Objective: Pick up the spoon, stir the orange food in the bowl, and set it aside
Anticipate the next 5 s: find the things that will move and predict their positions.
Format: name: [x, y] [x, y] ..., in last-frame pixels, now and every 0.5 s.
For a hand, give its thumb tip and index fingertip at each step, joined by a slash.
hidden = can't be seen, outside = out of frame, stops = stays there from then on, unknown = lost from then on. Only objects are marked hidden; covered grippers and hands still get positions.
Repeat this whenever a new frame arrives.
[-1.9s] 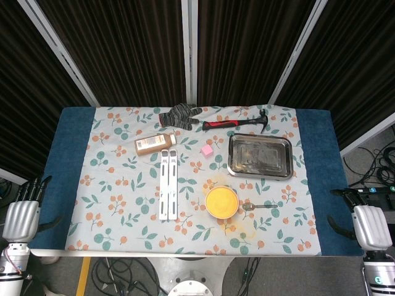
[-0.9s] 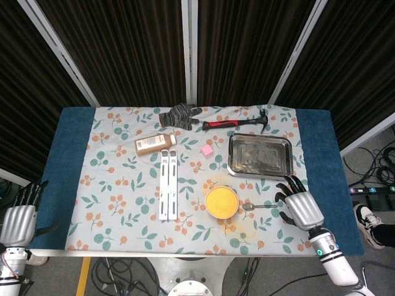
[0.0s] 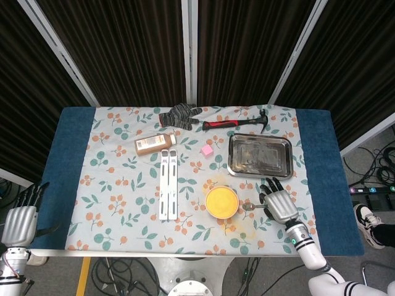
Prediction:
metal spoon: [259, 207] [260, 208] [261, 206] [239, 198] [230, 194] [226, 193] [226, 193] [226, 193] [226, 193] [225, 194] [225, 191]
left robot hand: [60, 224]/[49, 183] [60, 224]/[48, 184] [60, 224]/[47, 183] [56, 225]/[42, 185] [54, 226]/[40, 185] [53, 227]/[39, 185] [53, 228]/[39, 187] stops
right robot hand: [265, 208]/[262, 203] [263, 208]/[261, 204] [265, 205]/[262, 202] [243, 197]/[240, 194] [238, 197]/[229, 181] [240, 196]/[228, 176] [237, 194]/[228, 184] [232, 194]/[223, 185] [230, 194]/[222, 185] [228, 194]/[220, 185] [226, 192]/[218, 181]

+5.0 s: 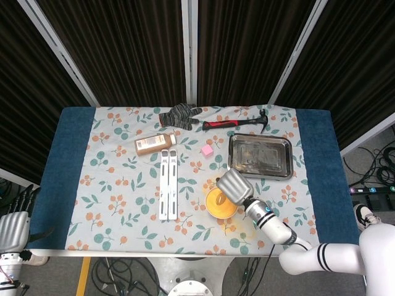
metal spoon: [225, 191] hidden hidden hidden [223, 189] [225, 188] [217, 193] [225, 184] [220, 190] [224, 185] [229, 188]
right robot hand: [226, 192]/[218, 181] [226, 190]/[218, 181] [225, 191]/[217, 182] [225, 190]/[217, 182] [221, 188]/[214, 183] [224, 187]/[218, 181] [215, 191]/[209, 186] [225, 183]/[218, 176] [219, 188]/[212, 183] [224, 183]/[218, 175] [228, 187]/[220, 177]

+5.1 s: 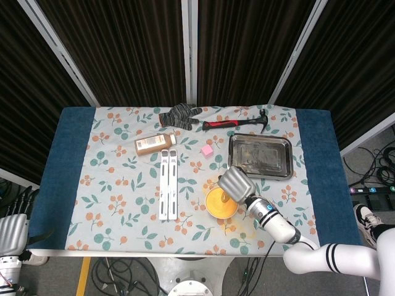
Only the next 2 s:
metal spoon: [230, 189] [233, 189] [255, 165] [260, 160] [260, 160]
right robot hand: [229, 188]/[220, 178] [235, 189]/[227, 179] [256, 168]/[251, 155] [264, 164]/[261, 150] [275, 162]/[270, 138]

